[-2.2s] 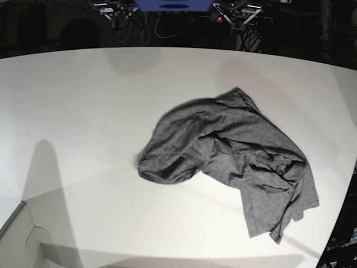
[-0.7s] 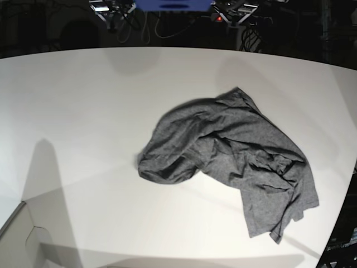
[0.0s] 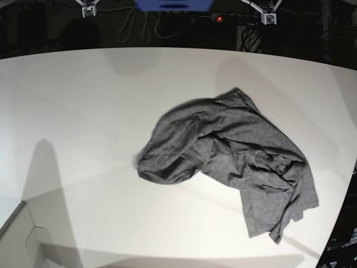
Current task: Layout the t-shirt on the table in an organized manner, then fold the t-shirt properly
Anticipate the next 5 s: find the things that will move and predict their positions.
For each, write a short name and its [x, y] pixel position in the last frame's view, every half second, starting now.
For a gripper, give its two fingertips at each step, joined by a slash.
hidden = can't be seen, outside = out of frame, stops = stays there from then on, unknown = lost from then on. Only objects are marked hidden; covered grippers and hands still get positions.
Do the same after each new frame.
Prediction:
grey t-shirt: [238, 155] [238, 155] [238, 155] [238, 155] [238, 155] [237, 156] [229, 161] [216, 160] [209, 155] [207, 153] [205, 152]
robot's left gripper: [251, 12]/[251, 12] [249, 30]/[249, 30] [248, 59]/[248, 59] [271, 84]/[257, 83] [272, 80]/[257, 79] [272, 82]/[257, 81] [269, 87]/[254, 87] [268, 111]/[254, 113] [247, 138]/[233, 138] [203, 155]/[189, 156] [184, 154]/[175, 154]
robot's right gripper: outside [89, 35]/[89, 35] [94, 79]/[93, 79] [126, 138]/[109, 141] [144, 179]/[129, 180] [147, 167]/[132, 169] [117, 174]/[116, 174] [88, 137]/[87, 137] [82, 119]/[81, 119] [84, 113]/[83, 113] [84, 109]/[83, 109]

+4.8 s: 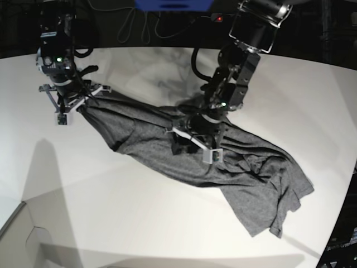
grey t-shirt: [205, 152] [205, 152] [205, 152] [205, 152] [205, 152] [205, 152] [205, 152] [207, 152] [212, 153] [205, 158] [174, 171]
robot's left gripper: [188, 151]/[175, 152] [174, 152]/[174, 152] [198, 149]/[189, 151] [235, 169]/[211, 179] [239, 149]/[222, 162] [241, 151]/[228, 162] [242, 162]/[229, 172] [236, 164]/[235, 165] [257, 153]/[256, 153] [291, 111]/[291, 111] [262, 112]/[262, 112]
robot's right gripper: [85, 109]/[83, 109] [84, 110]/[83, 110] [84, 110]/[83, 110] [84, 108]/[83, 107] [84, 108]/[83, 108] [84, 108]/[83, 108] [84, 108]/[83, 108] [84, 109]/[83, 108] [74, 134]/[73, 134] [52, 186]/[51, 186] [47, 159]/[46, 159]

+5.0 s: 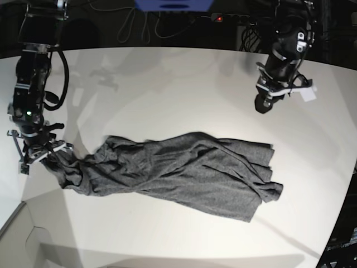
robot's left gripper: [262, 112]/[262, 112] [265, 145]/[261, 155] [248, 177]/[241, 189] [251, 173]/[242, 183] [253, 167]/[241, 181] [244, 177]/[244, 177] [248, 172]/[242, 180] [250, 175]/[243, 184] [251, 170]/[246, 177] [246, 186]/[245, 187] [301, 125]/[300, 126]
robot's right gripper: [47, 159]/[46, 159] [52, 151]/[43, 150] [45, 143]/[36, 141] [42, 136]/[33, 134] [43, 136]/[33, 134] [45, 135]/[35, 133] [45, 132]/[36, 130] [45, 131]/[36, 130] [48, 131]/[39, 129] stops

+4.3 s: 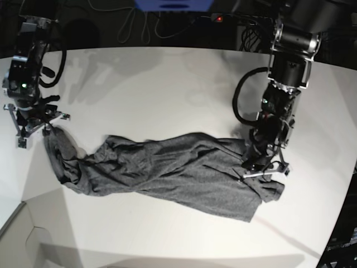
grey t-shirt: [174, 171] [178, 169] [182, 167] [186, 165] [186, 165] [186, 165] [186, 165] [184, 164] [181, 163] [179, 162] [179, 161]
robot's left gripper: [250, 171]/[249, 172] [286, 152]/[285, 153] [293, 113]/[293, 113] [295, 113]/[294, 114] [295, 114]/[295, 114] [295, 114]/[294, 114] [296, 115]/[295, 116] [307, 129]/[307, 130] [302, 130]/[302, 130] stops
robot's right gripper: [49, 131]/[39, 129] [48, 131]/[39, 129] [56, 130]/[46, 128] [74, 139]/[56, 138] [91, 172]/[72, 174] [96, 175]/[78, 177] [88, 180]/[87, 181] [42, 156]/[41, 156] [79, 148]/[66, 150] [90, 145]/[74, 146] [87, 144]/[86, 144]

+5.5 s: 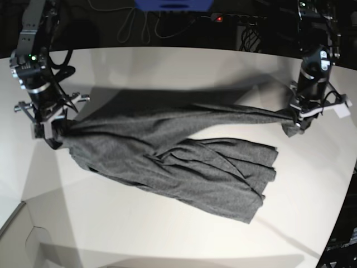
grey t-shirt: [171, 154] [171, 143] [170, 135] [171, 134] [172, 134] [172, 134] [172, 134] [172, 134] [172, 134] [172, 134] [177, 134]
robot's left gripper: [300, 129]/[300, 130] [327, 134]/[327, 135] [315, 128]/[315, 128] [307, 133]/[305, 141] [316, 123]/[314, 137] [246, 161]/[239, 175] [238, 178]/[229, 188] [242, 169]/[233, 179] [242, 171]/[236, 178] [235, 173]/[235, 174] [248, 173]/[247, 174]
robot's right gripper: [64, 133]/[63, 133] [74, 91]/[73, 91] [83, 79]/[82, 79] [86, 83]/[78, 84] [85, 85]/[78, 86] [83, 85]/[76, 86] [84, 84]/[77, 85] [85, 85]/[77, 86] [85, 85]/[77, 86] [85, 85]/[77, 86] [84, 89]/[77, 90]

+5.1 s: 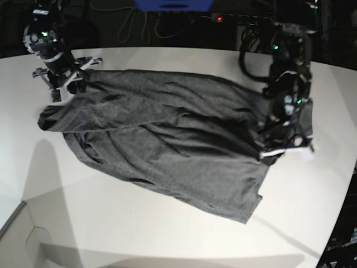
grey t-shirt: [178, 135] [179, 135] [181, 134] [184, 133] [184, 132] [180, 133] [171, 135] stops
robot's left gripper: [262, 166]/[262, 166] [293, 129]/[292, 130] [303, 113]/[302, 114] [302, 111]/[302, 111] [301, 101]/[301, 102] [299, 97]/[299, 97] [299, 99]/[299, 99] [300, 104]/[300, 104] [261, 145]/[261, 145] [266, 147]/[266, 147] [275, 121]/[275, 122]
robot's right gripper: [84, 89]/[77, 90] [83, 93]/[76, 94] [84, 96]/[76, 97] [102, 146]/[91, 151] [146, 166]/[134, 170] [138, 181]/[126, 183] [80, 204]/[67, 202] [159, 172]/[145, 177] [170, 115]/[157, 123] [182, 103]/[165, 111] [170, 106]/[154, 113]

